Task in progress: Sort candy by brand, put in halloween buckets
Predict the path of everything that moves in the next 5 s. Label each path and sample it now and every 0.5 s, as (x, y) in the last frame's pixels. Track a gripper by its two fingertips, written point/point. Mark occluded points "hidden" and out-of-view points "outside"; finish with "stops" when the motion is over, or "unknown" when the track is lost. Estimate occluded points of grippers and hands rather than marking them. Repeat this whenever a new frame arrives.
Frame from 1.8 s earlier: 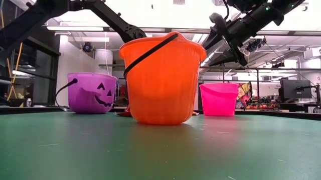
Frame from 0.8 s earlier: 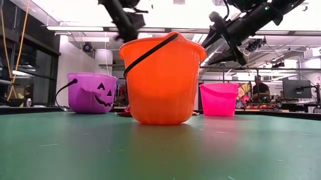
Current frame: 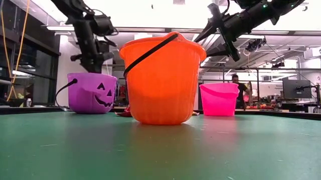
purple jack-o'-lantern bucket: (92, 93) (93, 93) (97, 93) (100, 93) stops
yellow wrapped candy: (192, 114) (192, 114) (192, 114) (192, 114) (192, 114) (192, 114) hidden hidden hidden (106, 68) hidden
robot's left gripper: (98, 78)/(101, 79) (113, 82)/(118, 82) (120, 70)/(124, 68) (114, 40)/(118, 38) (111, 35)/(115, 32) (111, 35)/(115, 32) (111, 35)/(115, 32) (111, 34)/(115, 31) (113, 2)/outside outside outside
robot's right gripper: (194, 42)/(201, 56) (194, 42)/(201, 56) (185, 25)/(192, 39) (178, 70)/(186, 72) (186, 100)/(191, 98) (192, 112)/(193, 109) (191, 113)/(191, 112) (181, 91)/(181, 91) (129, 50)/(129, 50) (107, 61)/(107, 61) (102, 61)/(109, 68)

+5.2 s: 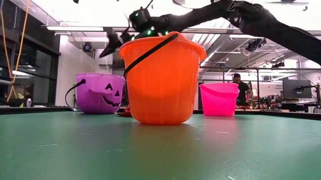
orange-brown wrapped candy: hidden hidden hidden hidden hidden hidden hidden (92, 35) (159, 25) hidden hidden
robot's left gripper: outside (104, 8)/(106, 2) (109, 27)/(109, 17) (81, 42)/(78, 33) outside outside outside (117, 15)/(117, 15) (164, 33)/(162, 28) (145, 20)/(146, 10) (131, 11)/outside
robot's right gripper: (103, 53)/(112, 63) (148, 35)/(155, 40) (172, 42)/(176, 46) (213, 50)/(219, 58) (219, 54)/(224, 62) (219, 54)/(224, 62) (219, 55)/(224, 62) (219, 55)/(224, 62) (219, 54)/(224, 62) (272, 59)/(274, 73) outside

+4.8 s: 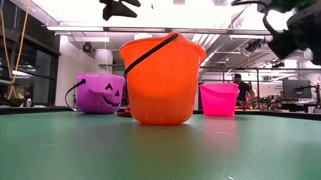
robot's left gripper: (137, 15)/(139, 5) (129, 9)/outside (129, 10)/outside (131, 7)/outside (132, 2)/outside (123, 0)/outside outside outside outside outside outside
robot's right gripper: outside outside outside (226, 30)/(226, 30) (168, 31)/(170, 34) (174, 15)/(180, 31) (188, 28)/(193, 37) stops

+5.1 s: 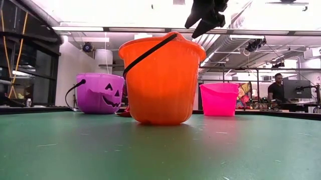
robot's left gripper: outside outside (28, 37)/(28, 37) outside outside outside (116, 17)/(116, 17) (167, 35)/(166, 32) (157, 18)/(156, 9) (125, 13)/outside outside
robot's right gripper: (187, 28)/(193, 38) (187, 28)/(193, 38) (186, 28)/(194, 38) (186, 28)/(194, 38) (186, 28)/(194, 39) (189, 31)/(196, 40) (198, 6)/(204, 21) (218, 8)/(225, 22) (235, 20)/(240, 33) (229, 25)/(235, 39) (215, 28)/(221, 40)

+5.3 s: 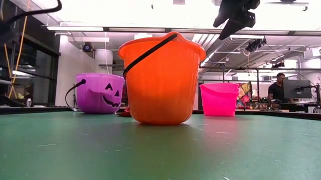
robot's left gripper: outside outside (75, 33)/(75, 33) (167, 23)/(167, 23) (204, 43)/(204, 43) (215, 66)/(215, 66) (209, 62)/(215, 60) (173, 41)/(178, 35) (140, 19)/(144, 7) outside outside
robot's right gripper: (215, 28)/(220, 40) (215, 28)/(220, 40) (204, 12)/(210, 30) outside outside outside outside outside outside outside outside

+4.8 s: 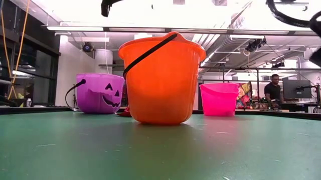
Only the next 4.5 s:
red wrapped candy: hidden hidden (254, 46) (221, 51) hidden hidden hidden hidden hidden hidden
robot's left gripper: outside outside outside outside outside (127, 28)/(131, 18) (130, 75)/(131, 74) (138, 101)/(134, 103) (136, 114)/(132, 116) (139, 89)/(139, 89)
robot's right gripper: outside outside (250, 44)/(250, 44) (217, 54)/(219, 55) (212, 59)/(220, 61) (223, 37)/(232, 41) (219, 44)/(228, 49) (217, 50)/(227, 54) (218, 50)/(228, 54) (221, 48)/(230, 52)

